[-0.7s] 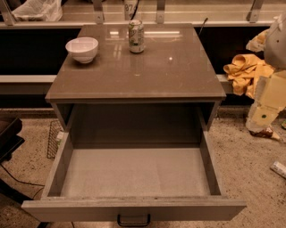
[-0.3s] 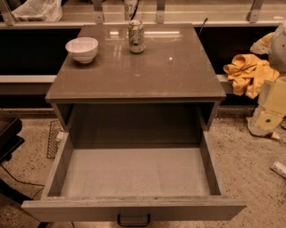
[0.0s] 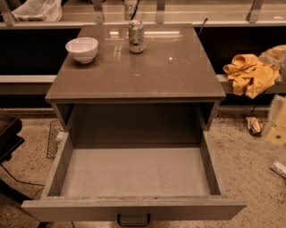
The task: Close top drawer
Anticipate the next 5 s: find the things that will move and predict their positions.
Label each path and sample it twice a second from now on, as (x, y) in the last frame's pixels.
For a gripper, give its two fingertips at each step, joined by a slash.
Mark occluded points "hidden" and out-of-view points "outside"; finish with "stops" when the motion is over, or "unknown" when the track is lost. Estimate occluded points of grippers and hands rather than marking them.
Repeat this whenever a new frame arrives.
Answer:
gray drawer with black handle: (135, 165) (135, 165) (135, 165) (135, 165) (135, 165) (135, 165) (135, 165) (135, 155) (135, 146) (135, 138) (135, 127)
robot gripper: (259, 57)/(267, 143) (267, 101)/(271, 178) (260, 153)/(260, 198) (251, 192)/(248, 207) outside (232, 226)/(232, 226) (202, 222)/(204, 226) (194, 212)/(195, 220) (185, 198)/(185, 206) (174, 179)/(173, 186) (160, 161)/(160, 167)

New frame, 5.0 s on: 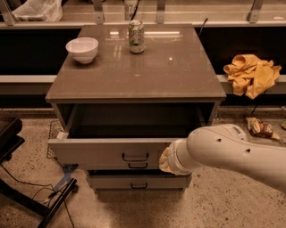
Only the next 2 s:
gray drawer with black handle: (135, 127) (135, 127) (135, 123) (135, 118) (135, 114)
robot gripper: (160, 161)/(160, 167) (160, 156)/(160, 163) (159, 152)/(159, 158) (158, 144)/(158, 150) (157, 131)/(156, 137)

